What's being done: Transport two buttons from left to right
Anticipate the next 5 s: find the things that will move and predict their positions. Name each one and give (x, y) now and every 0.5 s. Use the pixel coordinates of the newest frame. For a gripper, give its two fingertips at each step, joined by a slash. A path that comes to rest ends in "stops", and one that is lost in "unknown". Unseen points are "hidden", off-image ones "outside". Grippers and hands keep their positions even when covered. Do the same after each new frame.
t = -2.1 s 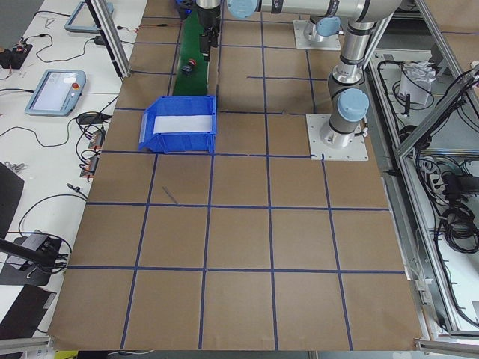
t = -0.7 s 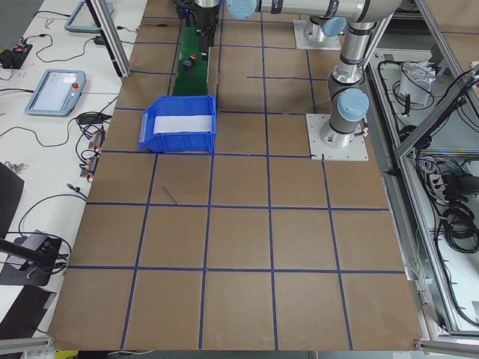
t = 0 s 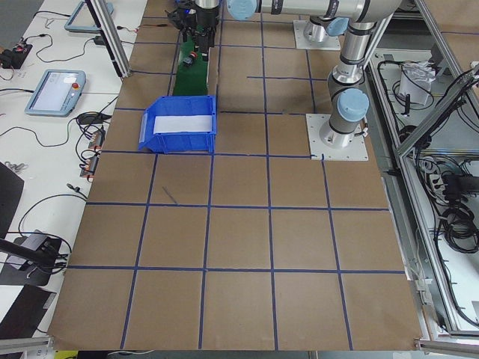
red-capped black push button: (190, 59) (191, 57) (191, 56) (191, 55) (191, 53) (190, 46) (188, 36) (186, 27) hidden hidden hidden
robot's right gripper: (196, 51)/(186, 42) (197, 58)/(186, 49) (197, 60)/(186, 51) (194, 60)/(184, 52) (193, 61)/(183, 53) (191, 57)/(184, 51) (189, 54)/(185, 50) (184, 27)/(180, 23) outside outside outside

